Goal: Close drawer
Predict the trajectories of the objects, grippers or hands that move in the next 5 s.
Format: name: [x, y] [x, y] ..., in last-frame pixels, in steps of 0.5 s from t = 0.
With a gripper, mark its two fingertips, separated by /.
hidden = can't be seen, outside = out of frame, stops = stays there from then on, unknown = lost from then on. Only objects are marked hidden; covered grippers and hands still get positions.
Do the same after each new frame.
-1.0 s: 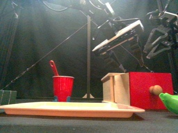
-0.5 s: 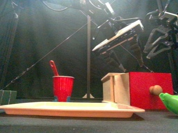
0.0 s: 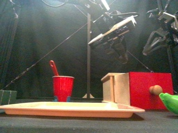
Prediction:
wooden drawer with red front: [144, 91] [144, 91] [144, 91] [144, 91] [144, 91] [144, 91] [144, 91] [143, 90] [143, 90] [139, 90] [132, 90]
left gripper: [123, 64]/[126, 62] [121, 59]/[123, 58] [119, 59]/[121, 59] [111, 68]/[113, 67] [110, 76]/[112, 75] [108, 83]/[110, 82] [106, 85]/[108, 85] stops
right gripper: [143, 53]/[145, 55] [142, 53]/[143, 55] [141, 54]/[142, 56] [148, 53]/[150, 54] [155, 61]/[158, 63] [156, 63]/[159, 65] [154, 70]/[157, 71] [148, 73]/[151, 74] [141, 74]/[144, 75] [134, 76]/[137, 77] [126, 78]/[128, 79]

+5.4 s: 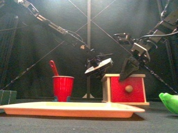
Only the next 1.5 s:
left gripper: [107, 85]/[108, 84] [106, 85]/[108, 84] [107, 81]/[109, 80] [109, 66]/[111, 66]
right gripper: [119, 80]/[121, 81] [117, 82]/[119, 82] [120, 79]/[122, 80] [117, 70]/[119, 71]

